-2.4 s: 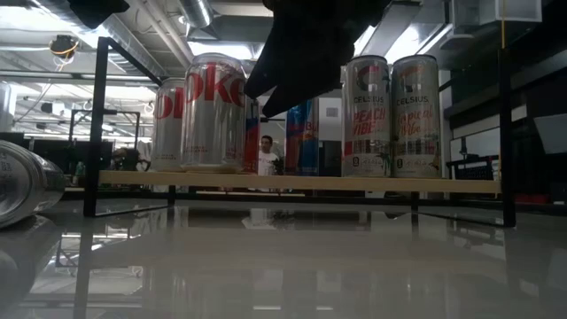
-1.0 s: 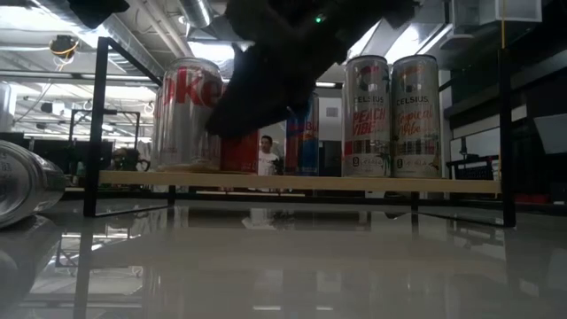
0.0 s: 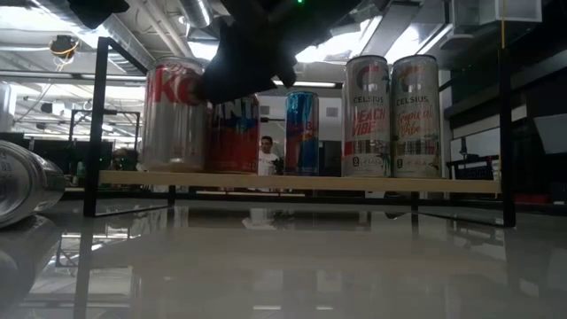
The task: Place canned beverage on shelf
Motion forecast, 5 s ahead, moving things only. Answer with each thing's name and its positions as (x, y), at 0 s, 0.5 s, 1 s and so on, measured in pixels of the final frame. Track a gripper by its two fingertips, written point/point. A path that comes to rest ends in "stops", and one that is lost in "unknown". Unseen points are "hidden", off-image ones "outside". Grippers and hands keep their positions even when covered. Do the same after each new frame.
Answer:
silver Diet Coke can: (175, 114) (168, 114) (142, 111) stops
robot's left gripper: (127, 9)/outside (127, 9)/outside (126, 8)/outside (113, 27)/outside (89, 64)/(54, 21) (97, 73)/(68, 39) (98, 74)/(68, 40) (101, 71)/(73, 35) (94, 53)/outside stops
robot's right gripper: (198, 94)/(211, 100) (191, 84)/(205, 91) (175, 91)/(191, 98) (184, 79)/(199, 87) (196, 5)/(205, 26) outside outside outside outside outside outside

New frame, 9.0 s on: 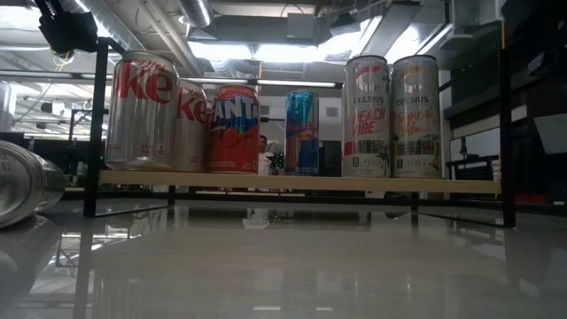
red Fanta can: hidden hidden hidden hidden (521, 7) (342, 44) (296, 97) (293, 113) (291, 115) stops
robot's right gripper: outside outside outside outside outside outside/(314, 29) (293, 68)/(291, 91) (294, 95)/(291, 112) (289, 93)/(287, 111) (288, 93)/(286, 111) (282, 91)/(281, 109)

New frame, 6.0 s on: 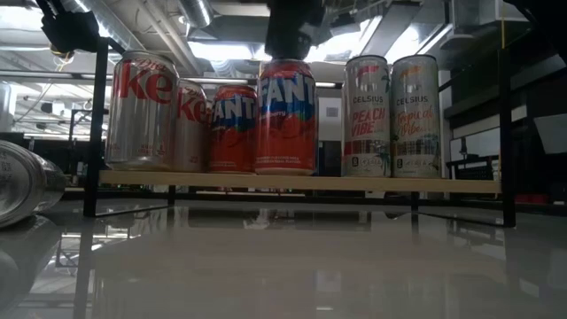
red Fanta can: (286, 117) (286, 118) (286, 118) (286, 118) (287, 118) (293, 118) (295, 118) (289, 118) (278, 117) (266, 116) (246, 116)
Celsius Peach Vibe can: (367, 116) (367, 116) (367, 116) (367, 116) (367, 116) (367, 116) (367, 116) (364, 117) (355, 118) (347, 119) (347, 119)
robot's left gripper: (97, 52)/outside (102, 53)/outside (121, 56)/(107, 13) (123, 56)/(109, 14) stops
robot's right gripper: (268, 60)/(270, 89) outside/(311, 30) outside outside outside/(300, 33) (335, 8)/(322, 62) (325, 23)/(319, 65) (342, 60)/(338, 91) (329, 90)/(328, 112) (295, 70)/(303, 101) (264, 112)/(282, 129)

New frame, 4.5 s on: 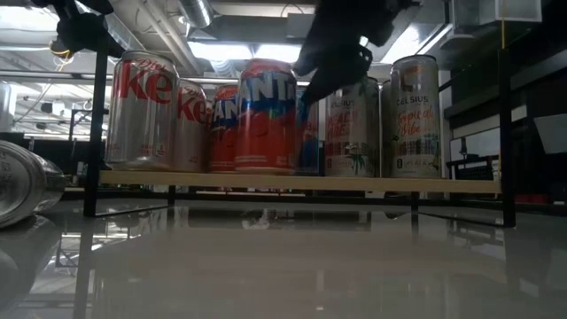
red Fanta can: (266, 116) (246, 116) (228, 116) (214, 114) (209, 113) stops
Celsius Peach Vibe can: (347, 119) (347, 119) (347, 119) (347, 119) (347, 119) (347, 119) (347, 119) (349, 119) (359, 119) (363, 119) (364, 119)
robot's right gripper: (295, 70)/(303, 101) (264, 112)/(282, 129) (239, 101)/(264, 119) (219, 88)/(249, 111) (240, 10)/(260, 39) (270, 32)/(286, 49) (287, 72)/(302, 81) (290, 69)/(303, 82) (304, 75)/(315, 88) (309, 66)/(318, 89) (304, 67)/(315, 88)

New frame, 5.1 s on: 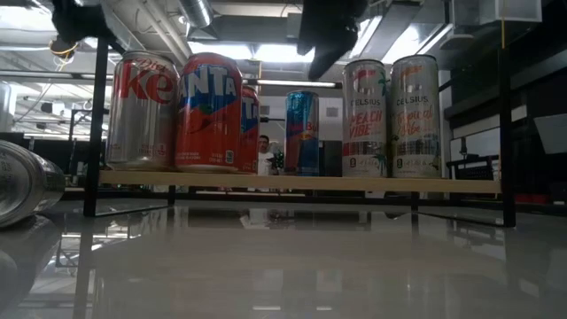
robot's left gripper: (117, 45)/outside outside outside outside outside outside outside outside outside outside outside
robot's right gripper: (301, 60)/(312, 83) outside/(303, 36) outside outside outside outside outside outside outside outside outside

